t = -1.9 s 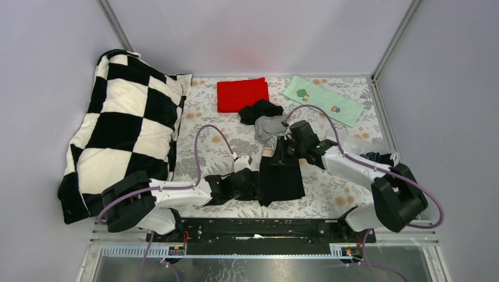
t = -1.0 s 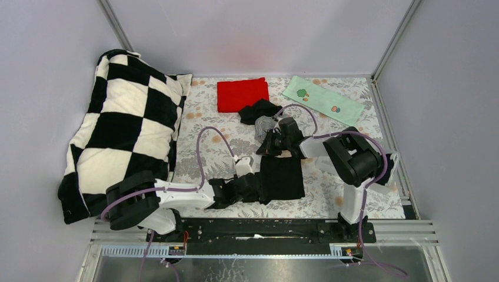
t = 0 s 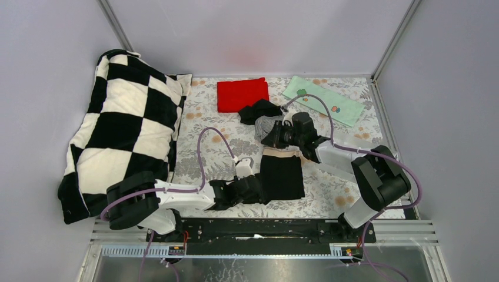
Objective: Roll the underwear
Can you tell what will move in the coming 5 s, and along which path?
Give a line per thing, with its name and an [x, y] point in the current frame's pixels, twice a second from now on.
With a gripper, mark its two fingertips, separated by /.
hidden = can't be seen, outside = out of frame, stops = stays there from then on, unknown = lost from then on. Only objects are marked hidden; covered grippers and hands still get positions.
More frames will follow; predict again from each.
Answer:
black underwear with beige waistband: [281, 176] [280, 175] [278, 174] [277, 173] [277, 173] [275, 174] [269, 177] [266, 178] stops
robot's left gripper: [254, 195]/[266, 194] [253, 195]/[265, 195] [245, 196]/[258, 196] [235, 192]/[249, 191] [258, 180]/[272, 181] [255, 185]/[269, 187] [238, 183]/[252, 184] [250, 180]/[264, 184] [258, 189]/[272, 195] [260, 191]/[274, 198] [269, 192]/[283, 200]
robot's right gripper: [262, 141]/[263, 141] [266, 154]/[266, 154] [266, 147]/[270, 148] [283, 147]/[293, 148] [290, 156]/[298, 157] [292, 160]/[300, 161] [291, 162]/[301, 163] [287, 170]/[298, 176] [282, 166]/[292, 173] [285, 167]/[288, 169] [286, 168]/[287, 169]

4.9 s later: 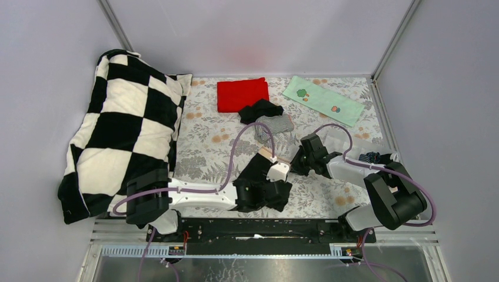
black underwear with beige waistband: [263, 178] [262, 178] [262, 178] [262, 178] [262, 178] [269, 180] [276, 184] [277, 188] [275, 190] [273, 191] [270, 191]
robot's left gripper: [268, 192]/[283, 199] [266, 195]/[280, 203] [266, 196]/[278, 203] [268, 196]/[278, 202] [272, 200]/[274, 201] [275, 202]/[275, 202] [295, 209]/[295, 209] [286, 210]/[286, 210] [276, 205]/[276, 205] [266, 205]/[266, 205] [261, 204]/[261, 204]
robot's right gripper: [286, 168]/[287, 169] [286, 169]/[287, 169] [286, 168]/[287, 169] [286, 169]/[287, 169] [286, 169]/[287, 169] [289, 170]/[289, 170] [301, 172]/[301, 172] [297, 171]/[297, 171] [287, 166]/[287, 166] [278, 166]/[278, 166] [273, 166]/[273, 166]

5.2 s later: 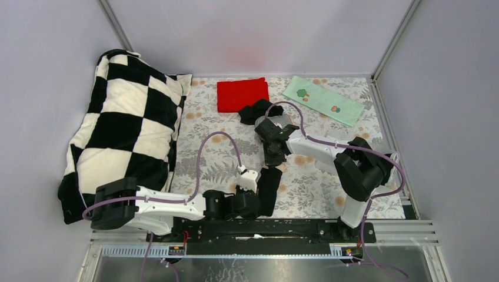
black underwear with beige waistband: [268, 190] [266, 189] [263, 188] [259, 189] [255, 190] [252, 191] [249, 191] stops
robot's left gripper: [258, 204]/[258, 204] [256, 204]/[256, 204] [256, 203]/[256, 203] [252, 203]/[252, 203] [248, 205]/[248, 205] [247, 205]/[247, 205] [241, 206]/[242, 206] [231, 204]/[236, 204] [227, 197]/[230, 197] [229, 188]/[233, 188] [227, 190]/[230, 189]
robot's right gripper: [270, 166]/[270, 166] [268, 165]/[268, 165] [267, 162]/[267, 162] [262, 162]/[262, 162] [254, 165]/[254, 165] [246, 166]/[251, 165] [239, 165]/[246, 164] [239, 163]/[247, 162] [250, 167]/[250, 167] [247, 186]/[247, 186] [243, 193]/[243, 193]

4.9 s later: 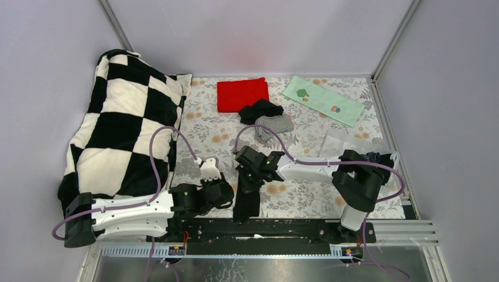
robot's left gripper: [227, 190]/[230, 189] [223, 190]/[225, 189] [222, 190]/[224, 190] [222, 190]/[224, 190] [222, 190]/[224, 190] [222, 191]/[224, 190] [221, 191]/[224, 190] [221, 192]/[224, 191] [226, 186]/[235, 184] [229, 182]/[241, 180] [236, 173]/[251, 171]
robot's right gripper: [243, 192]/[243, 192] [238, 193]/[238, 193] [237, 191]/[237, 191] [243, 197]/[243, 197] [240, 206]/[240, 206] [237, 197]/[237, 197] [245, 162]/[245, 162] [242, 165]/[242, 165] [249, 155]/[249, 155] [268, 170]/[270, 170] [274, 173]/[279, 172]

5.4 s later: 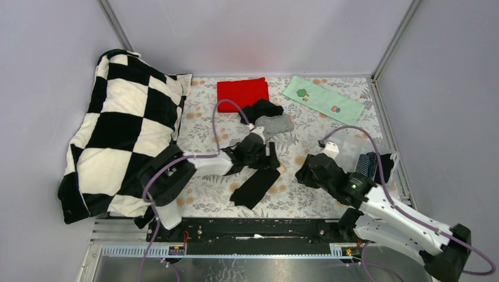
black underwear with beige waistband: [257, 186] [262, 185] [265, 185] [265, 184] [265, 183] [267, 183] [269, 184] [269, 183] [269, 182] [267, 180] [260, 181]
robot's left gripper: [264, 164]/[278, 164] [265, 158]/[282, 161] [233, 157]/[253, 157] [246, 211]/[266, 216] [253, 208]/[273, 210] [252, 203]/[271, 202] [249, 194]/[267, 191] [245, 190]/[263, 187] [246, 187]/[263, 184] [247, 181]/[264, 176] [243, 169]/[260, 164]
robot's right gripper: [296, 174]/[302, 175] [307, 175]/[315, 178] [287, 170]/[305, 171] [266, 157]/[285, 157] [260, 162]/[279, 162] [261, 163]/[280, 163] [269, 171]/[288, 173] [283, 150]/[304, 148] [291, 169]/[312, 164] [285, 180]/[305, 175] [274, 190]/[294, 185]

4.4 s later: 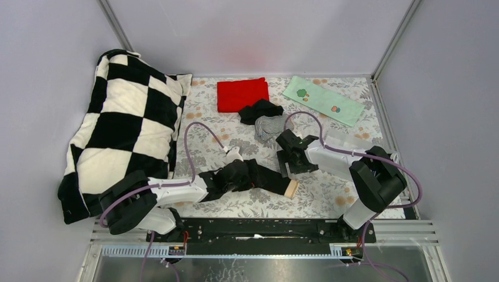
black underwear with beige waistband: [270, 180] [261, 181] [259, 181] [258, 180] [256, 178] [253, 176] [252, 175] [251, 175] [251, 175] [251, 174] [249, 171]
robot's left gripper: [248, 183]/[265, 179] [242, 171]/[259, 166] [237, 160]/[254, 155] [225, 161]/[243, 156] [223, 173]/[240, 167] [224, 174]/[241, 169] [224, 176]/[240, 171] [230, 198]/[246, 194] [239, 196]/[254, 191] [241, 197]/[254, 191] [242, 199]/[251, 191]
robot's right gripper: [288, 176]/[308, 171] [276, 189]/[296, 184] [273, 187]/[293, 185] [268, 191]/[287, 191] [265, 197]/[277, 199] [265, 198]/[269, 199] [256, 190]/[265, 194] [255, 195]/[264, 197] [257, 196]/[262, 198] [258, 195]/[259, 196] [255, 190]/[256, 191]

